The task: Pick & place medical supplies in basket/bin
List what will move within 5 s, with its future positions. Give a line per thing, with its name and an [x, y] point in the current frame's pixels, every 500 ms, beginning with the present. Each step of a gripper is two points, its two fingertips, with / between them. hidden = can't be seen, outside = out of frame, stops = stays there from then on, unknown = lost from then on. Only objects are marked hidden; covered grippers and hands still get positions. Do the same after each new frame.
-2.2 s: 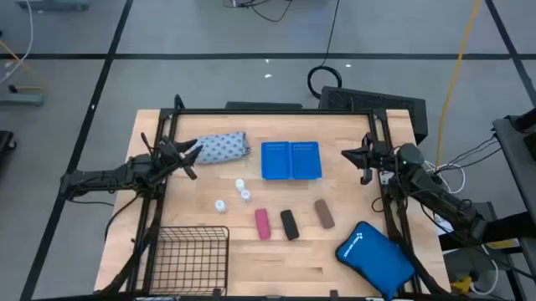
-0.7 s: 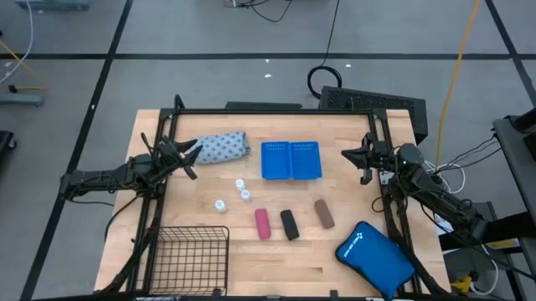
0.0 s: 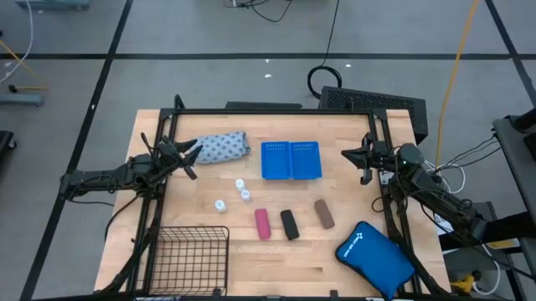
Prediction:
robot's left gripper: [198, 140]/[203, 146] [198, 140]/[203, 146] [198, 140]/[203, 146] [198, 140]/[203, 146] [198, 140]/[203, 146] [198, 140]/[203, 146] [198, 140]/[203, 146] [198, 139]/[203, 145] [200, 142]/[203, 146] [205, 144]/[209, 151] [222, 130]/[232, 149]

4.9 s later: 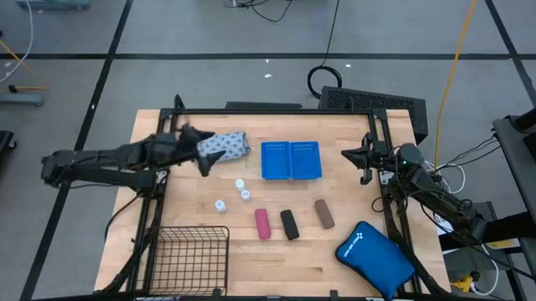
rolled light blue patterned cloth: [218, 148] [218, 148] [218, 148] [218, 148] [218, 148] [218, 147] [217, 145] [217, 143] [218, 140] [220, 137] [222, 134]
robot's left gripper: [217, 133]/[227, 150] [228, 134]/[235, 153] [218, 143]/[223, 160] [213, 145]/[218, 159] [215, 145]/[220, 161] [217, 143]/[221, 158] [215, 140]/[220, 157] [214, 136]/[219, 154] [213, 139]/[218, 156] [215, 140]/[221, 153] [218, 146]/[221, 150]

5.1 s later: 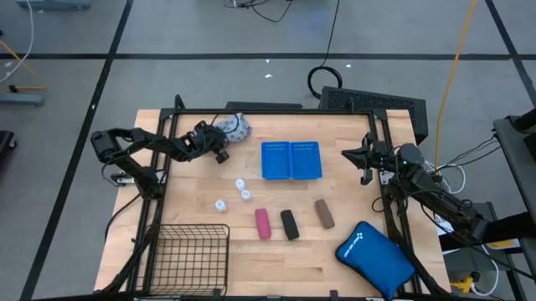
rolled light blue patterned cloth: [222, 134] [221, 133] [220, 132] [220, 129] [218, 133] [219, 161] [218, 196] [212, 229] [203, 244] [198, 249] [196, 256]
robot's left gripper: [219, 146]/[221, 149] [219, 143]/[222, 146] [219, 137]/[222, 140] [216, 130]/[219, 133] [214, 132]/[217, 136] [208, 144]/[210, 149] [214, 197]/[214, 203] [204, 229]/[204, 236] [198, 246]/[198, 252] [192, 249]/[193, 255] [191, 250]/[194, 262]

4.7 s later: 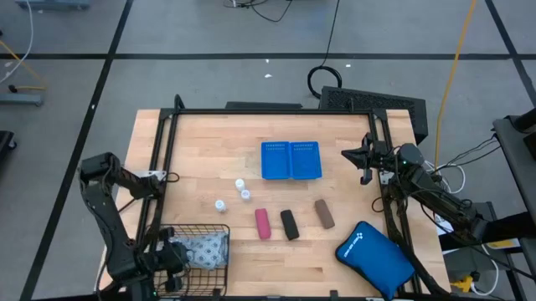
rolled light blue patterned cloth: [197, 252] [196, 258] [195, 263] stops
robot's left gripper: [191, 251]/[192, 257] [189, 248]/[195, 264] [192, 257]/[196, 275] [198, 242]/[202, 261] [213, 192]/[221, 211] [232, 165]/[241, 181] [233, 173]/[233, 192] [211, 162]/[211, 180] [205, 160]/[205, 176] [207, 163]/[207, 179] [212, 169]/[212, 184]

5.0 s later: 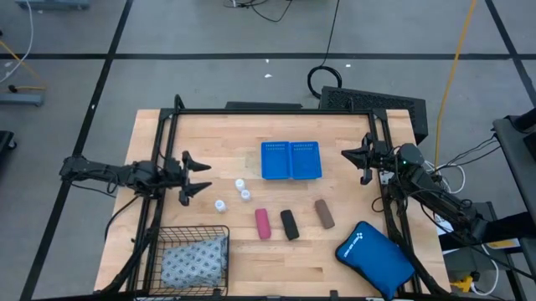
small white pill bottle: [220, 207] [220, 207] [220, 207] [220, 207] [221, 205] [222, 201] [229, 191] [233, 192] [235, 192] stops
robot's left gripper: [212, 169]/[212, 184] [213, 170]/[212, 183] [214, 171]/[214, 182] [216, 187]/[221, 200] [218, 200]/[224, 213] [214, 198]/[220, 211] [215, 194]/[220, 208] [225, 187]/[230, 201] [233, 183]/[238, 198] [234, 184]/[239, 198] [235, 189]/[238, 196]

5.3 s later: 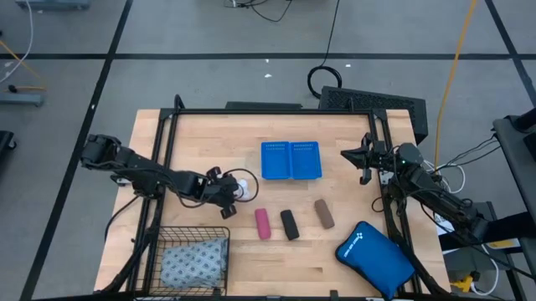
small white pill bottle: [237, 191] [239, 172] [253, 148] [258, 148] [263, 149] [268, 149] [268, 150] stops
robot's left gripper: [235, 188]/[238, 195] [240, 170]/[244, 177] [253, 143]/[257, 150] [265, 139]/[269, 145] [266, 141]/[272, 147] [267, 146]/[272, 152] stops

